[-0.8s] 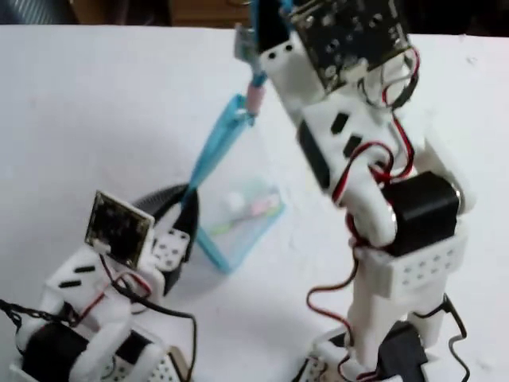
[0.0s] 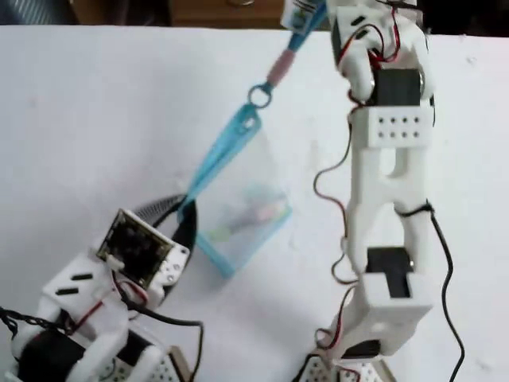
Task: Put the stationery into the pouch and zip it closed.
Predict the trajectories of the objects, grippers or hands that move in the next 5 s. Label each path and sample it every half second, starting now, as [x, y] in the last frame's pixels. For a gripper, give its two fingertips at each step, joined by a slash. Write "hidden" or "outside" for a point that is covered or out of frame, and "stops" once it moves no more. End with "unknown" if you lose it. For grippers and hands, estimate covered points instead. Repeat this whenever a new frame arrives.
translucent blue-edged zipper pouch: [238, 195] [247, 195] [251, 193] [215, 188] [193, 185] stops
green and grey pen: [248, 224] [253, 225] [255, 224] [231, 208] [216, 198] stops
pink eraser: [268, 211] [272, 214] [274, 214] [249, 196] [233, 185] stops
teal and white glue stick: [256, 194] [264, 197] [267, 198] [230, 181] [208, 171] stops
left gripper: [187, 196]/[193, 200] [200, 201]/[207, 205] [201, 205]/[208, 209] [138, 190]/[163, 191] [90, 191]/[125, 189] [99, 214]/[117, 214] [92, 220]/[110, 221] [105, 234]/[122, 236] [116, 257]/[131, 260] stops
right gripper: outside outside outside outside [201, 69]/[226, 59] [294, 124]/[308, 118] [368, 187]/[376, 185] [336, 216]/[344, 214] [323, 245]/[331, 242] [320, 260]/[328, 257] [320, 268]/[328, 265]

